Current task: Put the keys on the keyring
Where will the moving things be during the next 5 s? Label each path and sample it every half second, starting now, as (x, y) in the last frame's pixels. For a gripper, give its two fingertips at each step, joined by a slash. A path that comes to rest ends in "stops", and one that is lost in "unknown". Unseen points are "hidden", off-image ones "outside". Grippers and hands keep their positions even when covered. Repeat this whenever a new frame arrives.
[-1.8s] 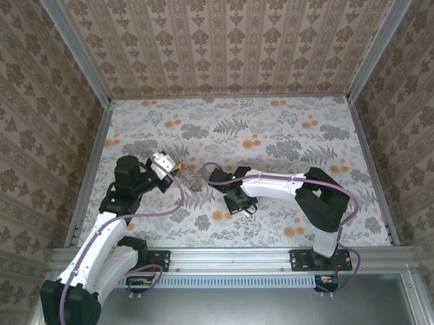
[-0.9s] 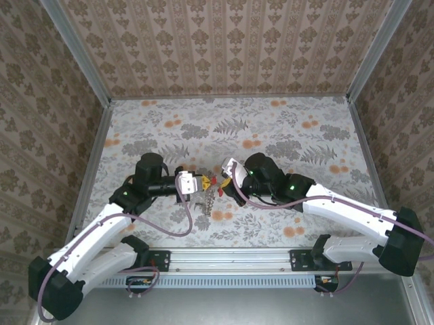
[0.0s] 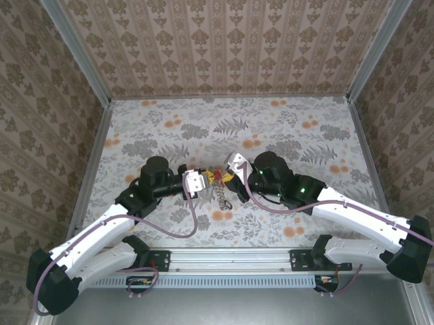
robot's left gripper: (213, 177)/(213, 177) (214, 179)/(214, 179) (214, 176)/(214, 176) (214, 177)/(214, 177) (214, 175)/(214, 175) (215, 173)/(215, 173) (215, 173)/(215, 173) (216, 173)/(216, 173) (218, 173)/(218, 173) (220, 173)/(220, 173) (224, 179)/(224, 179)
robot's right gripper: (223, 180)/(223, 179) (222, 181)/(222, 180) (221, 180)/(222, 179) (220, 179)/(220, 178) (220, 175)/(221, 174) (223, 172)/(223, 171) (225, 173)/(225, 172) (224, 173)/(224, 173) (222, 175)/(225, 171) (235, 181)/(237, 173) (236, 177)/(237, 171)

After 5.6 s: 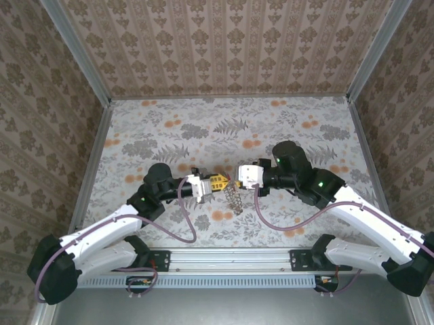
key with red tag: (233, 182) (234, 185) (236, 187) (238, 188) stops
robot's left gripper: (227, 182)/(227, 182) (229, 182)/(229, 182) (230, 182)/(230, 182) (234, 182)/(234, 182) (233, 177)/(233, 184) (228, 176)/(229, 187) (222, 170)/(223, 180) (235, 176)/(235, 181) (235, 177)/(235, 185) (234, 180)/(233, 190) (228, 190)/(227, 196)
robot's right gripper: (235, 180)/(236, 174) (236, 183)/(236, 177) (237, 183)/(237, 177) (237, 182)/(237, 178) (238, 183)/(238, 182) stops

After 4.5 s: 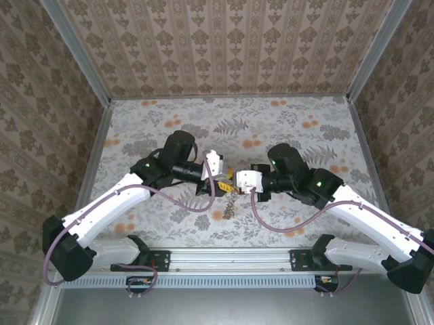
key with red tag: (237, 190) (238, 190) (237, 190) (237, 190) (237, 189) (237, 189) (237, 189) (237, 188) (237, 185) (239, 182) (240, 181)
robot's left gripper: (234, 180)/(233, 190) (228, 190)/(227, 195) (233, 202)/(230, 210) (219, 175)/(219, 187) (230, 172)/(230, 182) (232, 176)/(232, 186) (233, 177)/(233, 185) (234, 182)/(234, 183) (233, 182)/(233, 182) stops

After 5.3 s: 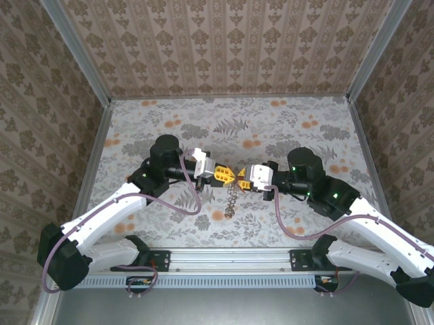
robot's left gripper: (234, 179)/(234, 179) (234, 179)/(234, 179) (235, 178)/(235, 178) (232, 178)/(231, 182) (232, 184)/(232, 184) (233, 180)/(233, 180) (235, 178)/(235, 178) (235, 177)/(235, 177) (236, 176)/(236, 176) (230, 168)/(230, 178) (235, 176)/(235, 176)

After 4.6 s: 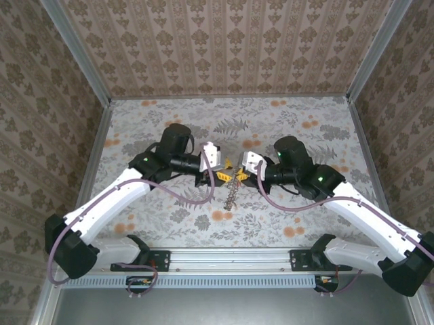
robot's left gripper: (232, 169)/(231, 179) (235, 176)/(235, 176) (235, 177)/(235, 177) (235, 176)/(235, 176) (235, 175)/(235, 175) (237, 173)/(237, 173) (238, 172)/(238, 172) (238, 174)/(238, 174) stops

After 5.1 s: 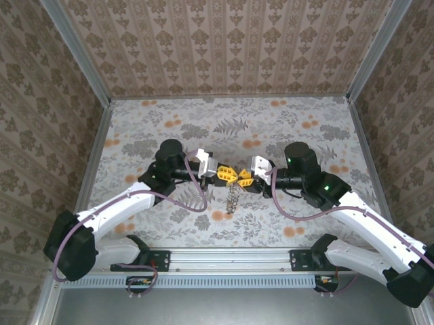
robot's left gripper: (237, 178)/(237, 178) (237, 179)/(237, 179) (236, 177)/(236, 183) (239, 178)/(239, 184) (239, 182)/(239, 182) (237, 175)/(237, 175) (238, 173)/(238, 173) (238, 173)/(238, 173) (231, 169)/(230, 178) (235, 178)/(234, 187) (238, 182)/(238, 182)

